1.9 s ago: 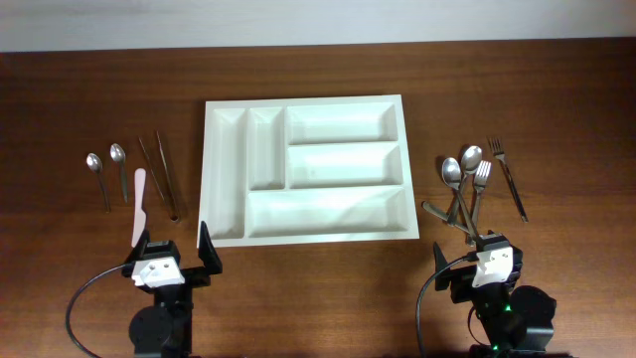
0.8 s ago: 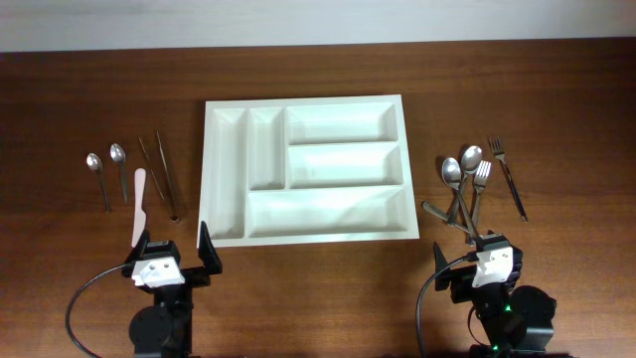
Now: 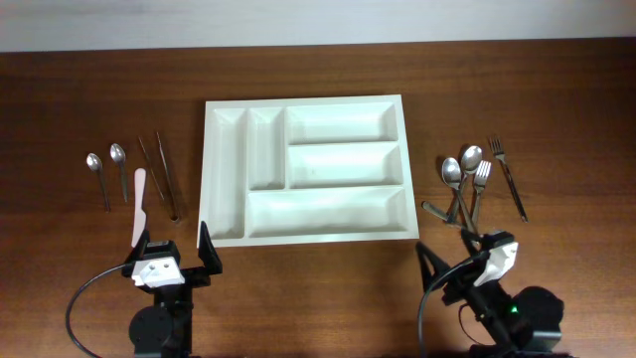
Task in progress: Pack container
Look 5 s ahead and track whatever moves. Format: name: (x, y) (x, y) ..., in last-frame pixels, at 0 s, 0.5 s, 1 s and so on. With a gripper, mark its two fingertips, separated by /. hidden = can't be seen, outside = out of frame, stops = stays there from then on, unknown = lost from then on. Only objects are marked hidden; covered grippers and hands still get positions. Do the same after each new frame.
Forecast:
metal fork: (508, 177) (508, 177) (508, 177) (508, 177) (508, 177) (508, 177) (508, 177) (510, 171) (512, 160) (515, 149) (422, 121)
right gripper: (417, 243)/(463, 230) (475, 205)/(479, 169) (500, 135)/(504, 103) (499, 149)/(504, 122) (499, 163)/(504, 142) (497, 168)/(504, 154) (498, 167)/(504, 161) (503, 160)/(507, 157) (507, 149)/(511, 146) (512, 137)/(516, 135) (416, 115)/(419, 112)

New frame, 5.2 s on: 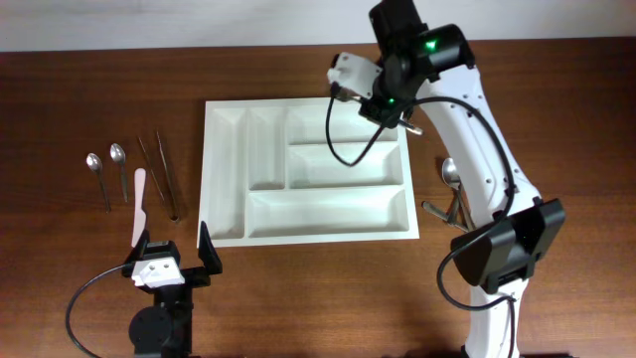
metal fork: (382, 112) (353, 111) (343, 125) stops
metal fork: hidden hidden hidden hidden (477, 199) (477, 199) (476, 199) (475, 200) (474, 201) (505, 178) (472, 145)
metal fork: (465, 229) (465, 229) (465, 229) (465, 229) (465, 229) (465, 229) (465, 229) (465, 229) (465, 229) (480, 215) (468, 197)
large metal spoon: (460, 196) hidden hidden (460, 196) (460, 196) (460, 196) (460, 196) (460, 197) (459, 198) (461, 187) (444, 185)
right gripper: (374, 111)/(377, 107) (358, 114)/(360, 110) (350, 128)/(352, 122) (393, 140)/(399, 126) (464, 168)/(472, 147) (475, 187)/(484, 169) (473, 190)/(482, 177) (473, 189)/(480, 181) (472, 189)/(478, 185) (505, 164)/(509, 162) (471, 135)/(475, 133)

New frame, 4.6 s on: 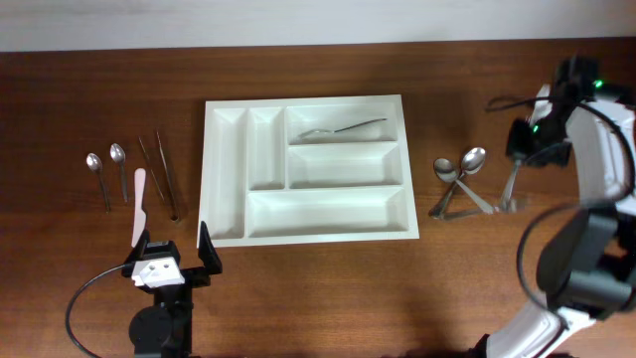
metal fork: (515, 170) (456, 136) (405, 117) (368, 110) (344, 121) (336, 130) stops
metal fork: (485, 210) (462, 192) (449, 183) (449, 183) (449, 183) (449, 183) (449, 183) (449, 183) (449, 183) (448, 180) (452, 162)
large metal spoon: (461, 184) (438, 185) (425, 186) (425, 186) (425, 186) (425, 186) (425, 186) (425, 186) (425, 186) (422, 183) (420, 182)
right gripper: (516, 156)/(520, 154) (455, 128)/(459, 126) (402, 115)/(406, 112) (368, 113)/(370, 109) (349, 125)/(352, 119) (406, 122)/(410, 108) (442, 138)/(449, 127) (448, 168)/(459, 165) (449, 169)/(457, 167) (449, 168)/(454, 168) (453, 150)/(458, 150)

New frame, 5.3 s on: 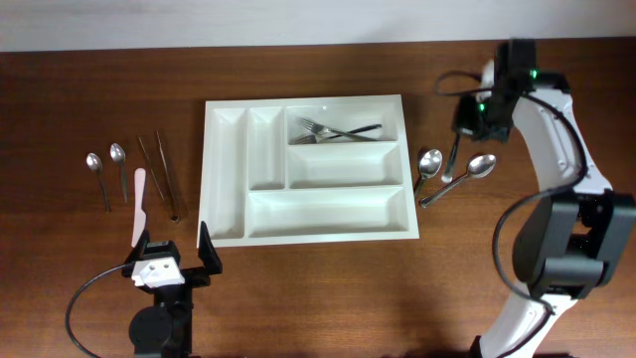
metal fork: (456, 146) (378, 121) (349, 118) (344, 137) stops
large metal spoon: (461, 178) (461, 178) (461, 178) (461, 178) (461, 178) (461, 178) (461, 178) (461, 178) (459, 179) (459, 164) (458, 145)
right gripper: (458, 131)/(462, 131) (375, 119)/(378, 115) (352, 121)/(354, 117) (358, 135)/(362, 126) (459, 138)/(456, 128) (516, 150)/(507, 139) (491, 172)/(479, 158) (486, 175)/(476, 162) (487, 170)/(481, 162) (488, 154)/(484, 147) (490, 133)/(487, 127)

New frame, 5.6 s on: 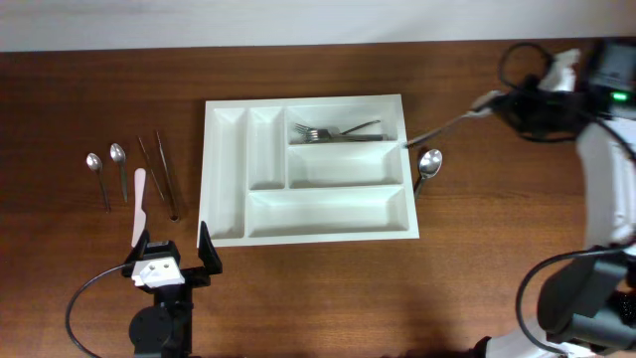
large metal spoon: (457, 119) (376, 131) (347, 149) (344, 159) (350, 172) (354, 177) stops
right gripper: (493, 107)/(490, 101) (412, 123)/(409, 118) (385, 145)/(383, 140) (380, 156)/(376, 146) (391, 148)/(382, 130) (420, 135)/(407, 119) (455, 164)/(447, 154) (441, 169)/(437, 161) (438, 166)/(435, 159) (437, 163)/(435, 158) (446, 159)/(444, 154)

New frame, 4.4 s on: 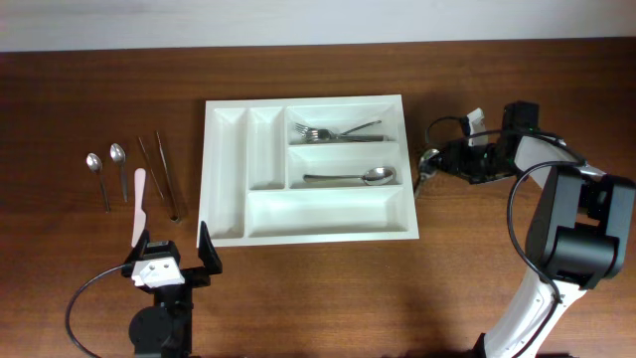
large metal spoon: (420, 181) (423, 177) (432, 165) (441, 154) (444, 161) (447, 175) (451, 178) (451, 178) (454, 171) (469, 135) (484, 98)
right gripper: (435, 164)/(433, 158) (444, 160)/(442, 155) (458, 151)/(456, 146) (471, 144)/(469, 139) (476, 152)/(475, 147) (483, 164)/(479, 157) (502, 168)/(493, 155) (506, 174)/(495, 158) (490, 165)/(486, 156) (507, 128)/(503, 120) (524, 92)/(521, 84)

